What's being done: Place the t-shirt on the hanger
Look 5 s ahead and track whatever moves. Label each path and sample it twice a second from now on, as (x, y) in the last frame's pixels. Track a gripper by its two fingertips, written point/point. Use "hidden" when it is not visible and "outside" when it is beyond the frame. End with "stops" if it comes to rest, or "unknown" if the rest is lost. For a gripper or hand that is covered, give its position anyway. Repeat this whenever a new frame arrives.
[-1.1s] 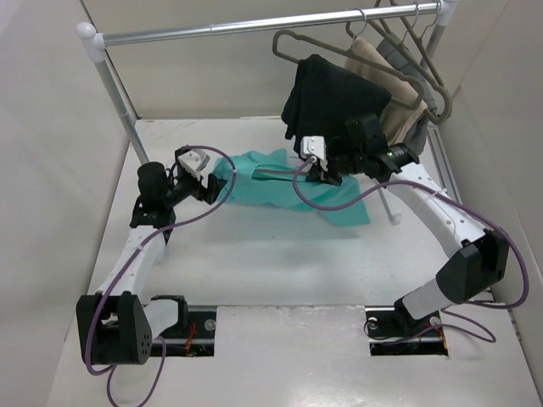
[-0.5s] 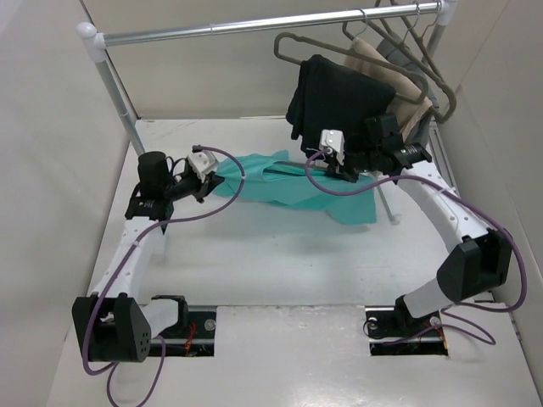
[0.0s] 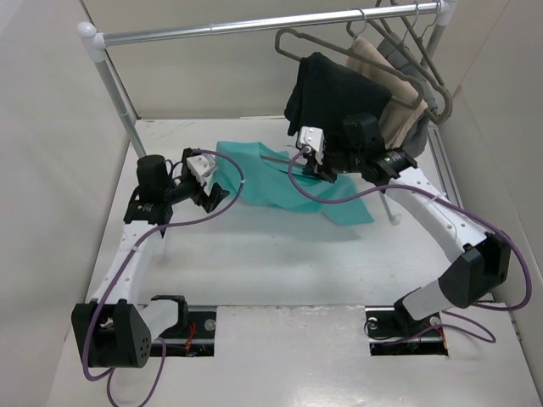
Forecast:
teal t-shirt: (288, 182) (256, 157) (214, 127) (212, 140) (212, 144) (224, 148) (227, 148) (224, 146) (211, 146) (188, 158) (180, 187)
grey hanger with metal hook: (282, 162) (251, 130) (217, 99) (212, 112) (211, 117) (224, 120) (227, 117) (221, 109) (193, 99) (165, 100) (166, 117)
robot's left gripper: (212, 168)/(229, 191) (199, 156)/(224, 180) (206, 170)/(230, 194) (215, 162)/(240, 186) (202, 158)/(226, 175) (216, 171)/(218, 172) (215, 170)/(217, 171) (197, 159)/(200, 160) (172, 160)/(176, 161) (151, 149)/(155, 149) (156, 140)/(160, 141)
robot's right gripper: (302, 171)/(302, 170) (269, 137)/(270, 136) (221, 117)/(222, 117) (212, 133)/(213, 133) (210, 140)/(211, 140) (213, 137)/(217, 138) (222, 147)/(240, 125) (245, 151)/(257, 119) (248, 157)/(260, 126) (247, 159)/(258, 127) (249, 165)/(259, 133)

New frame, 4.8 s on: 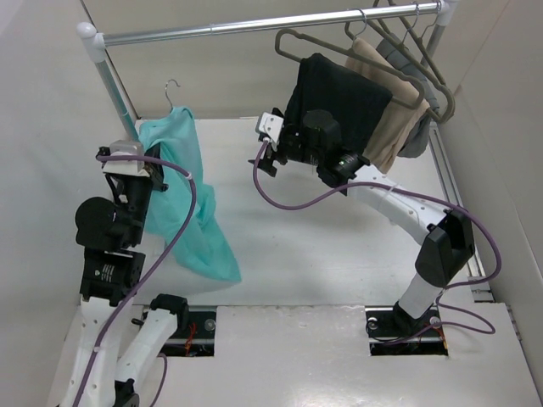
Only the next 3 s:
teal t-shirt: (183, 195) (176, 172) (155, 164) (159, 149) (168, 144) (168, 142) (176, 134)
grey hanger with metal hook: (171, 123) (159, 107) (126, 90) (136, 73) (146, 71) (146, 72) (150, 68)
robot's left gripper: (154, 139)/(157, 139) (143, 143)/(148, 144) (114, 140)/(118, 141) (128, 114)/(132, 114) (118, 133)/(170, 141) (151, 185)/(190, 206) (178, 209)/(203, 235)
robot's right gripper: (248, 160)/(258, 128) (250, 165)/(259, 133) (242, 159)/(251, 127) (242, 161)/(250, 128) (247, 167)/(255, 135) (275, 167)/(286, 138) (295, 182)/(305, 154)

